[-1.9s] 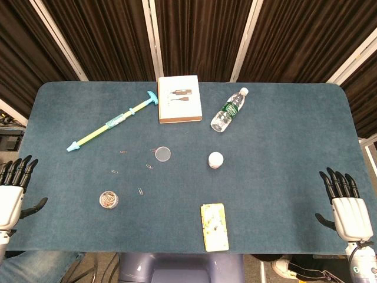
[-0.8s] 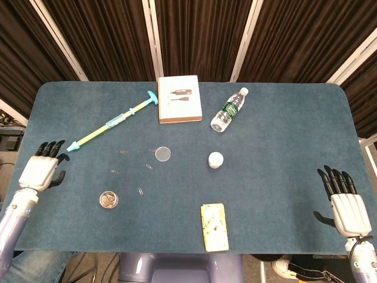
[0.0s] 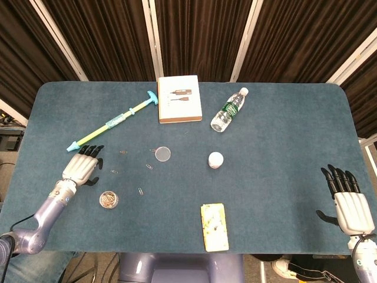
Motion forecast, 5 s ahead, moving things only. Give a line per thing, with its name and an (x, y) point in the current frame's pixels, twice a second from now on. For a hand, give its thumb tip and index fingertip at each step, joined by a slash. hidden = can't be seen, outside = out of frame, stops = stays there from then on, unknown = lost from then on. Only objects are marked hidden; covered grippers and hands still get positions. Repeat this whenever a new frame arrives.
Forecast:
paper clip: (114, 172) (114, 172) (114, 172) (114, 172) (114, 172) (114, 172) (113, 170) (112, 177) (111, 195) (104, 198) (105, 199)
left robot hand: (98, 177)/(101, 169) (104, 175)/(105, 167) (110, 174)/(112, 167) (113, 173)/(114, 169) (114, 173)/(114, 170) (115, 172)/(115, 170) (114, 171)/(114, 169) (114, 179)/(113, 176) (112, 196)/(112, 193) (105, 199)/(104, 196) (104, 200)/(105, 195)

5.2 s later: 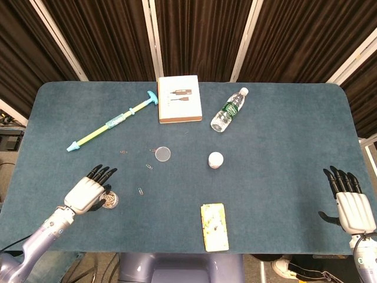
left robot hand: (105, 200)/(107, 193) (101, 196)/(104, 188) (96, 176)/(97, 165) (95, 160)/(95, 148) (102, 156)/(102, 147) (111, 153)/(111, 145) (117, 154)/(118, 146) (121, 155)/(123, 148) stops

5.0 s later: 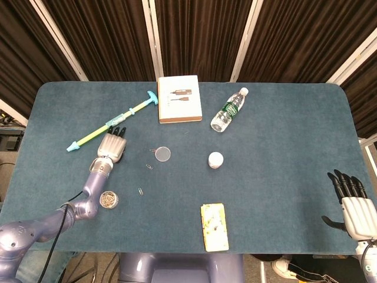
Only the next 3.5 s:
paper clip: (123, 152) (120, 152) (115, 154) (112, 166) (119, 183) (113, 192) (104, 197) (103, 199)
left robot hand: (123, 154)/(123, 151) (120, 153)/(121, 150) (117, 155)/(116, 153) (112, 168)/(111, 165) (118, 184)/(118, 181) (113, 193)/(113, 190) (104, 199)/(103, 196) (101, 200)/(103, 193)
right robot hand: (322, 216)/(328, 173) (320, 217)/(325, 173) (318, 218)/(322, 174) (316, 219)/(318, 175) (313, 219)/(315, 176) stops

